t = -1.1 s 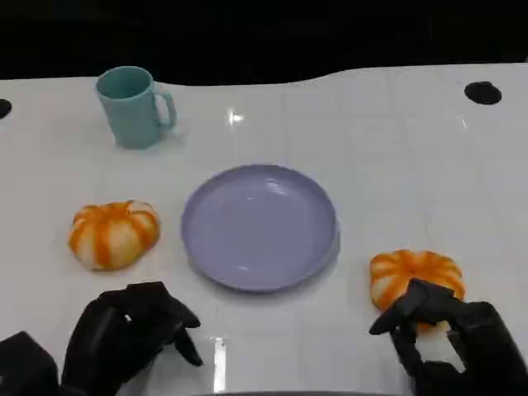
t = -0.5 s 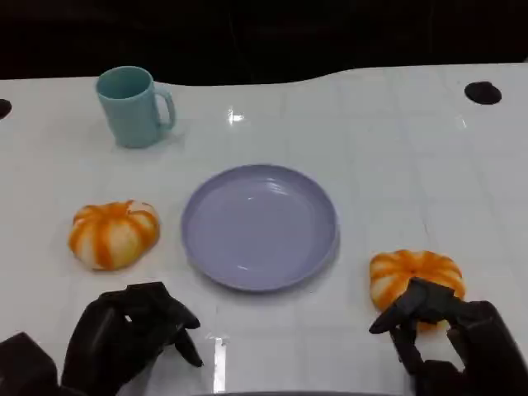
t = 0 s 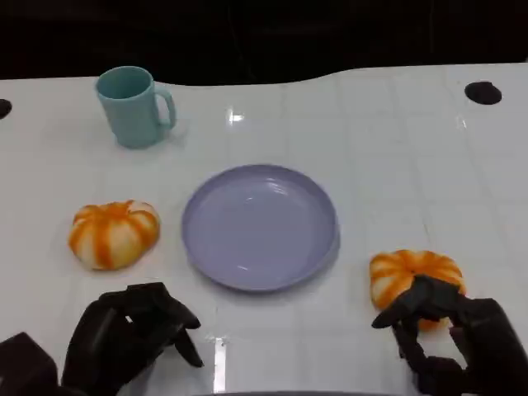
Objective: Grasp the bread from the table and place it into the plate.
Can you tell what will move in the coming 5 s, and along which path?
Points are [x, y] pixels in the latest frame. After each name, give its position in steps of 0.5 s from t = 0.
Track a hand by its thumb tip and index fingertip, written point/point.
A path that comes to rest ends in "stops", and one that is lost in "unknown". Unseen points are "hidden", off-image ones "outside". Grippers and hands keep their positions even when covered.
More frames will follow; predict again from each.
orange-striped round bread: [417, 290] [417, 290] [417, 290] [415, 287] [412, 282] [409, 276] [410, 256] [394, 230] [346, 207] [300, 205] [273, 224]
right black robot hand: [396, 321]/[373, 326] [403, 332]/[373, 297] [410, 342]/[373, 267] [412, 343]/[373, 250] [407, 328]/[372, 252] [401, 312]/[371, 253] [398, 290]/[377, 245] [379, 264]/[366, 226] [332, 240]/[319, 202] [289, 235]/[269, 195] [270, 236]/[245, 183]

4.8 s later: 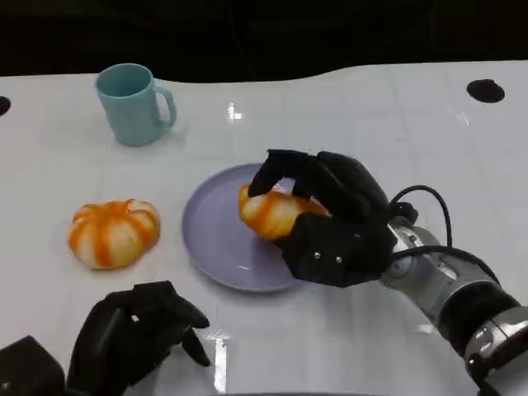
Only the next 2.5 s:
orange-striped round bread: [283, 213] [258, 241] [251, 248] stops
right black robot hand: [274, 239]/[249, 195] [264, 230]/[239, 165] [270, 236]/[245, 164] [307, 256]/[282, 198] [363, 291]/[339, 284] [394, 315]/[372, 327]

